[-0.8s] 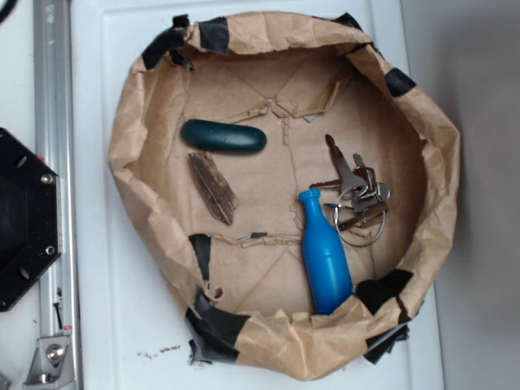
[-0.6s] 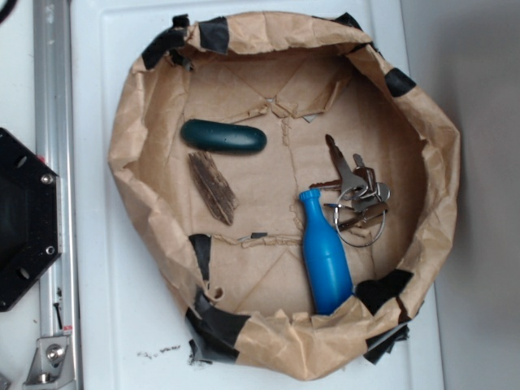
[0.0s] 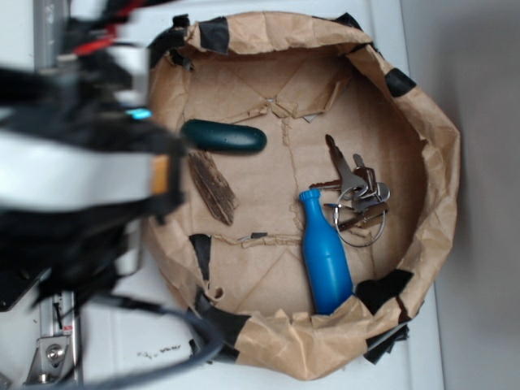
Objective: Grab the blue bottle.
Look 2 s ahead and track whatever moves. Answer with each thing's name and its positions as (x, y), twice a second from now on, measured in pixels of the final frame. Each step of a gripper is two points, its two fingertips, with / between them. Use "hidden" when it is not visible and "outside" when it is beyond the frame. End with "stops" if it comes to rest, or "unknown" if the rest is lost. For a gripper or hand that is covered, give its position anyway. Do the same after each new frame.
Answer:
blue plastic bottle: (325, 257) (325, 257) (325, 257) hidden (294, 232)
robot's right gripper: (118, 87)/(122, 204) (324, 107)/(284, 188) (359, 228)/(301, 278) (343, 282)/(294, 314) (321, 247)/(274, 280)

